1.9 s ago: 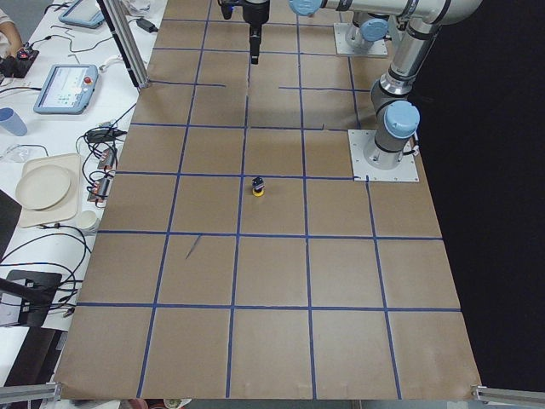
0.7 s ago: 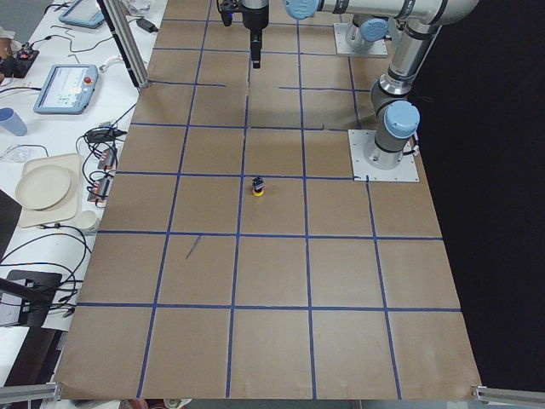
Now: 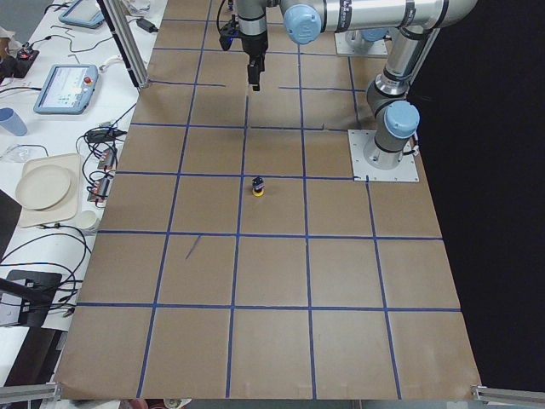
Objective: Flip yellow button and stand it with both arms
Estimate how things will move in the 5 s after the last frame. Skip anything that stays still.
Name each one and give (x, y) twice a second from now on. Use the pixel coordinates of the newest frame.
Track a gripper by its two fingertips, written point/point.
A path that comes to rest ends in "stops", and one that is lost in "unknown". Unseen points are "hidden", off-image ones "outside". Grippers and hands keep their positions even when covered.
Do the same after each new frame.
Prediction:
robot's left gripper: (258, 91)/(262, 73) (254, 116)/(261, 98) (254, 138)/(260, 119) (250, 156)/(254, 136) (253, 160)/(256, 140) (250, 161)/(257, 142) (247, 165)/(260, 148) (244, 176)/(259, 160) (250, 183)/(267, 168) (251, 185)/(268, 171) (249, 189)/(266, 174)

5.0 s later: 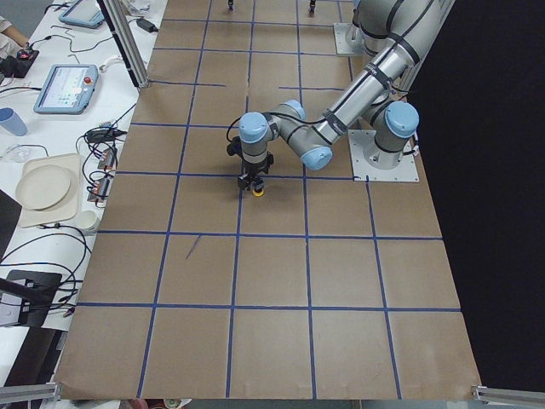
robot's left gripper: (249, 189)/(266, 174) (249, 190)/(266, 176) (250, 190)/(265, 178) (251, 190)/(265, 179) (255, 187)/(262, 181) (258, 174)/(265, 168) (264, 124)/(271, 116) (259, 61)/(264, 51) (266, 9)/outside outside outside

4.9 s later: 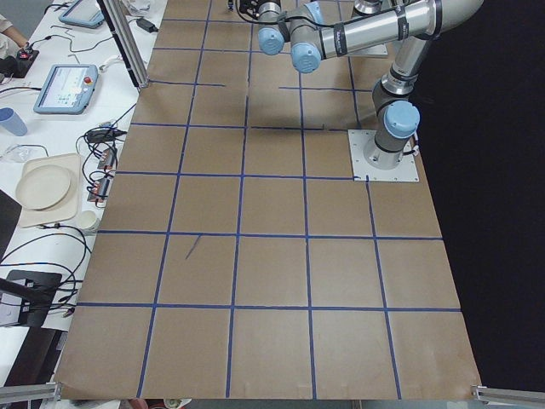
robot's left gripper: outside outside outside outside outside outside outside outside outside outside (254, 7)/outside

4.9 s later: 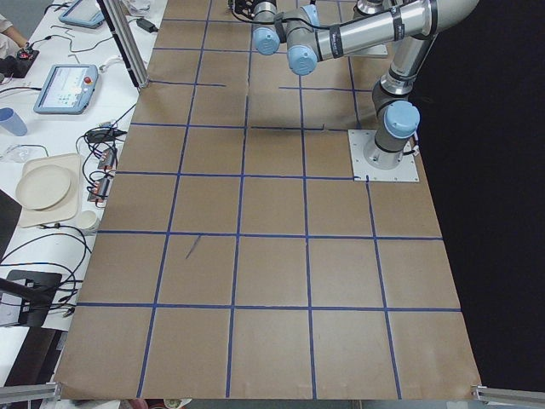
robot's left gripper: outside (243, 41)/(246, 14) (240, 87)/(241, 64) (246, 85)/(249, 69) (253, 70)/(256, 54) (254, 67)/(255, 49) stops

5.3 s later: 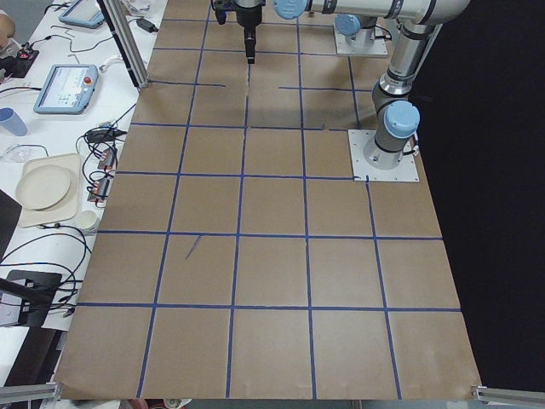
robot's right gripper: outside outside (269, 1)/outside (269, 1)/(262, 0) (272, 1)/outside (274, 0)/outside outside outside outside outside outside

